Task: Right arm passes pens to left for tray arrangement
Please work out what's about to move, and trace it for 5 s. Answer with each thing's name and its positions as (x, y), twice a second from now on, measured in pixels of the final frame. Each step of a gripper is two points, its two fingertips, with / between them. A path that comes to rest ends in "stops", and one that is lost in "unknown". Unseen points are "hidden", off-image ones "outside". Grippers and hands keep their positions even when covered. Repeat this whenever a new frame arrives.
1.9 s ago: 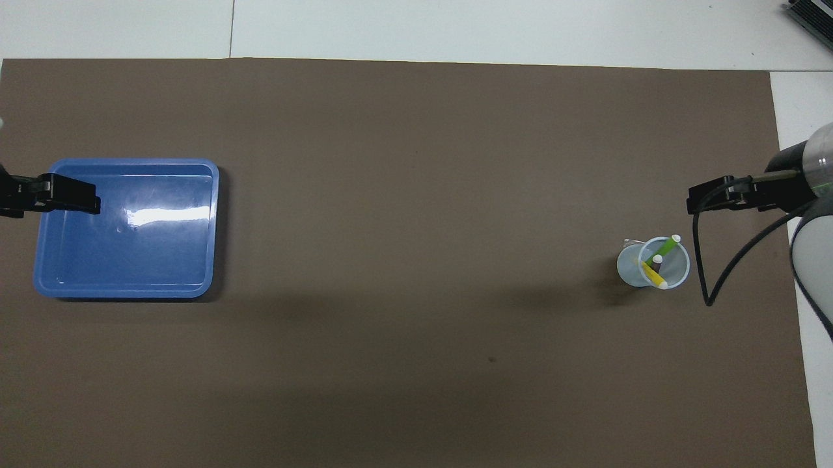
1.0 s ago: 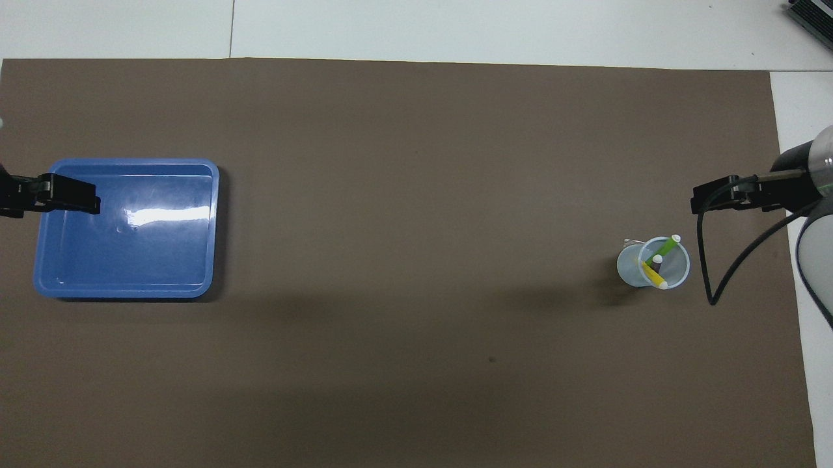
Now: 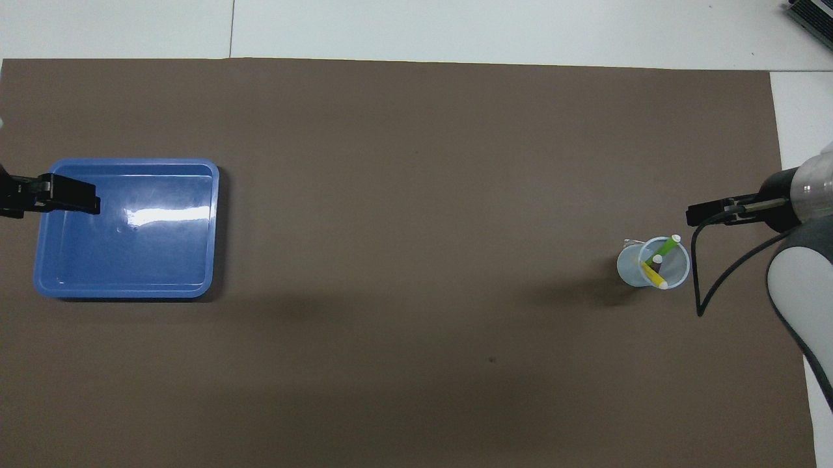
green pen: (657, 255) (657, 255) (657, 255) (657, 255) (657, 255) (657, 255) (669, 253) (679, 247) (663, 234) (549, 246) (426, 247)
robot's left gripper: (87, 203)/(12, 207) (90, 204)/(16, 208) (104, 219)/(33, 223) (130, 224)/(65, 237) (172, 231)/(114, 258) (198, 239)/(149, 280) (215, 236)/(181, 292) (216, 233)/(187, 293) (219, 227)/(196, 291) (224, 216)/(214, 286) (265, 218)/(268, 286)
robot's right gripper: (751, 211)/(690, 217) (732, 217)/(683, 219) (707, 236)/(674, 233) (695, 245)/(668, 241) (689, 242)/(670, 239) (687, 243)/(665, 240) (680, 243)/(670, 241) (714, 217)/(704, 217) (678, 209)/(667, 211) (575, 224)/(565, 222) (423, 221)/(413, 216)

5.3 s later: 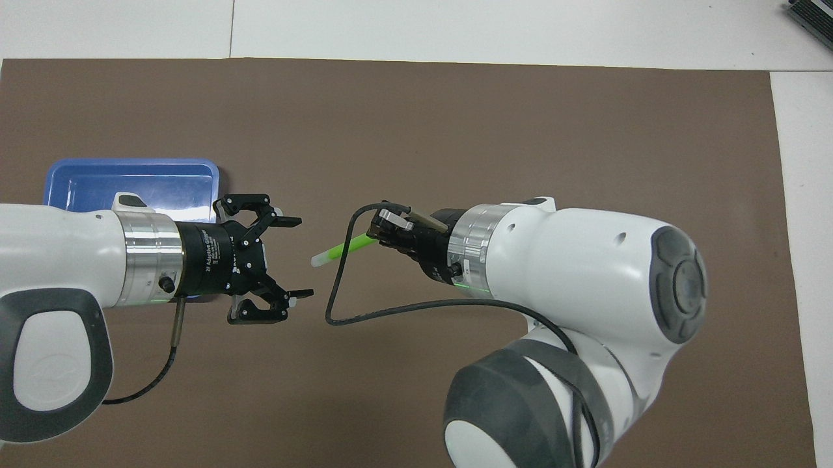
green pen: (346, 248) (331, 250) (331, 250) (331, 250) (331, 251) (332, 252) (324, 254) (300, 266) (249, 309) (194, 327) (167, 305)
robot's left gripper: (295, 222)/(306, 288) (316, 222)/(336, 284) (325, 224)/(344, 282) (329, 227)/(345, 277) (337, 242)/(340, 253) (337, 242)/(341, 253) (338, 242)/(341, 254) (299, 253)/(298, 265) (251, 302)/(245, 311) (201, 324)/(191, 327) (166, 302)/(157, 303)
robot's right gripper: (381, 236)/(371, 230) (367, 239)/(358, 233) (368, 238)/(358, 232) (368, 238)/(358, 232) (368, 239)/(358, 233) (368, 240)/(358, 234) (394, 261)/(351, 236) (503, 236)/(449, 230) (609, 223)/(564, 254) (667, 228)/(640, 265) (658, 243)/(639, 268)

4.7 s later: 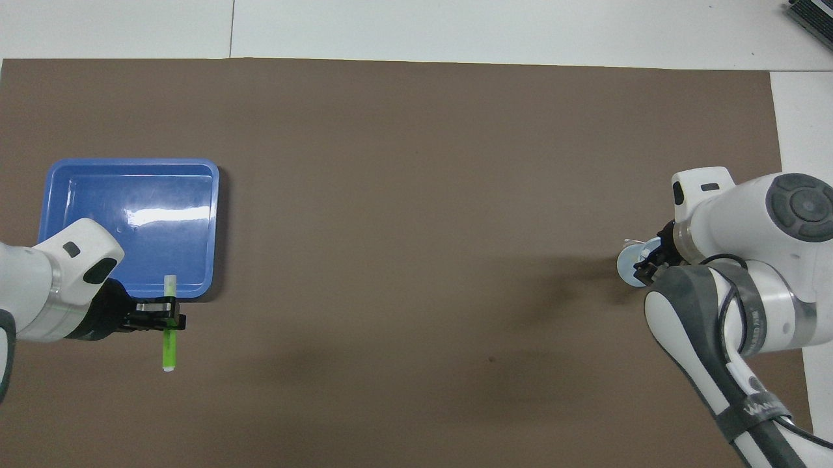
green pen: (169, 324) (166, 292) (165, 267) (180, 252) (177, 241) stops
purple pen: (644, 260) (644, 260) (644, 260) (644, 260) (666, 251) (629, 235) (525, 227) (412, 226) (352, 234) (336, 246) (328, 253)
robot's left gripper: (176, 321)/(166, 322) (170, 287)/(161, 288) (169, 264)/(160, 265) (184, 250)/(176, 251) (180, 238)/(172, 238) (192, 237)/(159, 239) (185, 229)/(137, 235) (193, 217)/(146, 244) (215, 198)/(186, 254) (242, 187)/(234, 250) (284, 199)/(287, 260)
robot's right gripper: (662, 236)/(639, 268) (659, 244)/(641, 269) (656, 245)/(640, 267) (650, 250)/(644, 257) (676, 229)/(669, 237) (682, 202)/(673, 210) (546, 212)/(535, 213) (437, 210)/(427, 205) (376, 229)/(367, 222) (365, 243)/(356, 237) (353, 251)/(344, 245)

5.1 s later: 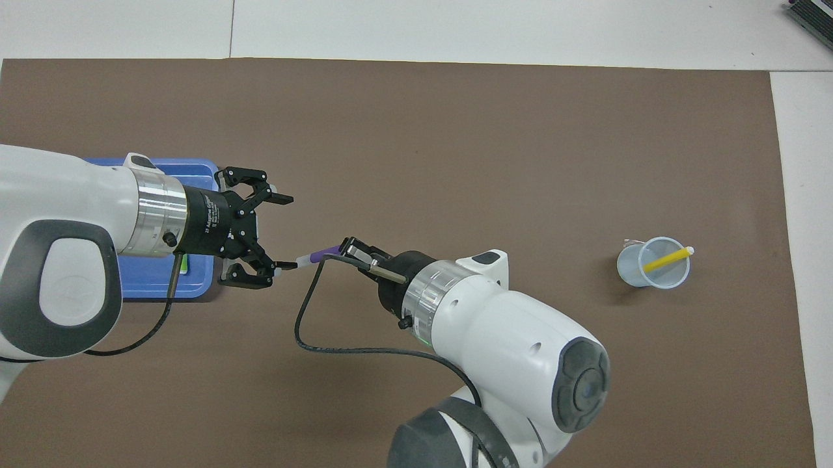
purple pen: (327, 254) (327, 254) (327, 253) (328, 251) (327, 251) (326, 250) (324, 247) (283, 260) (230, 279) (177, 299) (118, 303)
robot's left gripper: (286, 200)/(290, 261) (315, 210)/(325, 269) (322, 218)/(330, 263) (330, 230)/(334, 256) (330, 243)/(332, 254) (330, 243)/(331, 254) (325, 240)/(327, 252) (288, 245)/(286, 257) (232, 286)/(226, 295) (185, 300)/(176, 304) (120, 303)/(110, 303)
robot's right gripper: (353, 251)/(344, 245) (353, 250)/(345, 245) (353, 250)/(345, 245) (355, 249)/(346, 244) (356, 247)/(347, 242) (356, 246)/(347, 241) (386, 252)/(347, 231) (475, 235)/(425, 234) (605, 209)/(563, 239) (689, 228)/(657, 252) (693, 249)/(668, 263)

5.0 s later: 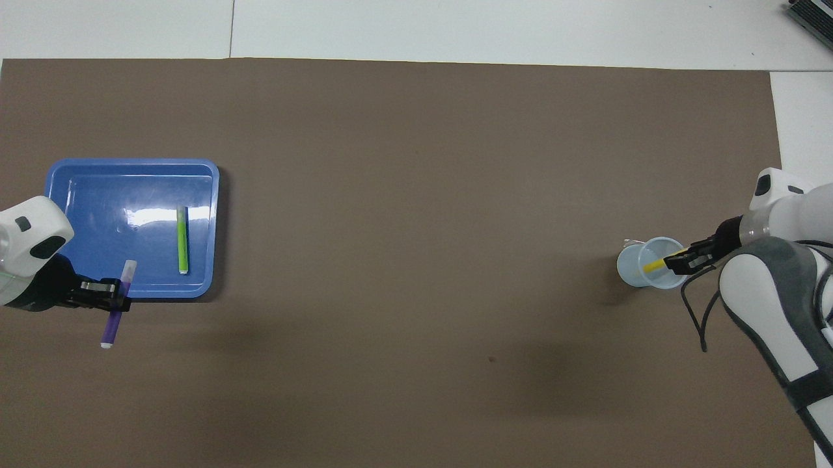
purple pen: (118, 304) (111, 280) (123, 264) (134, 251) (144, 243) (148, 243) (148, 243) (148, 243) (148, 243) (148, 243) hidden
yellow pen: (664, 261) (664, 261) (664, 261) (668, 262) (673, 254) (654, 238) (576, 228) (451, 215) (377, 231) (339, 248) (336, 253)
robot's left gripper: (121, 303)/(111, 304) (111, 278)/(101, 278) (125, 261)/(116, 261) (140, 245)/(131, 244) (141, 240)/(131, 239) (150, 236)/(113, 234) (149, 230)/(109, 233) (199, 218)/(163, 243) (246, 204)/(223, 251) (268, 206)/(256, 259) (316, 225)/(311, 282)
robot's right gripper: (693, 249)/(668, 262) (693, 254)/(672, 264) (688, 256)/(675, 262) (689, 252)/(680, 256) (698, 246)/(690, 250) (692, 222)/(682, 228) (594, 222)/(583, 225) (477, 211)/(466, 208) (378, 238)/(367, 232) (360, 255)/(349, 250) (355, 262)/(344, 257)

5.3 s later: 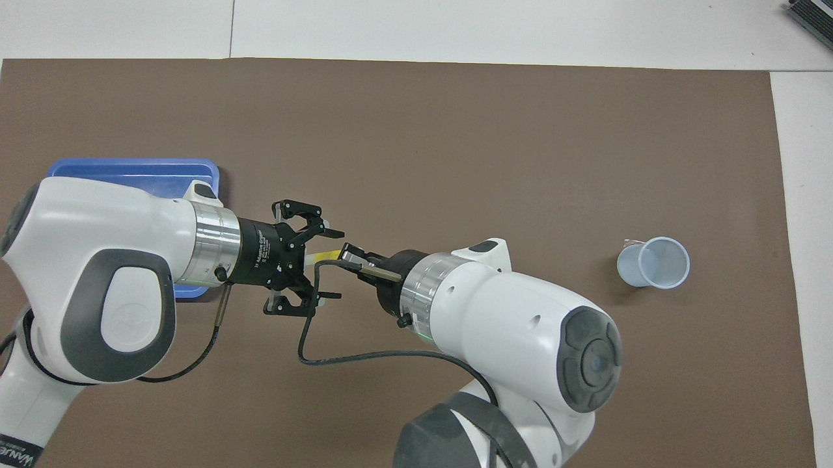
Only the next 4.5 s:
yellow pen: (335, 256) (335, 256) (334, 257) (333, 257) (321, 257) (302, 256) (241, 274) (190, 299) (144, 315) (101, 309)
robot's left gripper: (338, 235)/(334, 291) (340, 237)/(338, 292) (342, 253)/(342, 271) (341, 252)/(340, 265) (340, 253)/(340, 265) (313, 249)/(312, 261) (254, 266)/(250, 278) (203, 299)/(195, 307) (154, 318)/(144, 323) (107, 315)/(97, 315)
robot's right gripper: (355, 262)/(345, 257) (356, 261)/(345, 256) (356, 261)/(346, 256) (354, 263)/(343, 259) (382, 261)/(343, 241) (407, 268)/(358, 240) (480, 242)/(435, 210) (591, 215)/(536, 212) (667, 184)/(606, 197) (708, 194)/(645, 206)

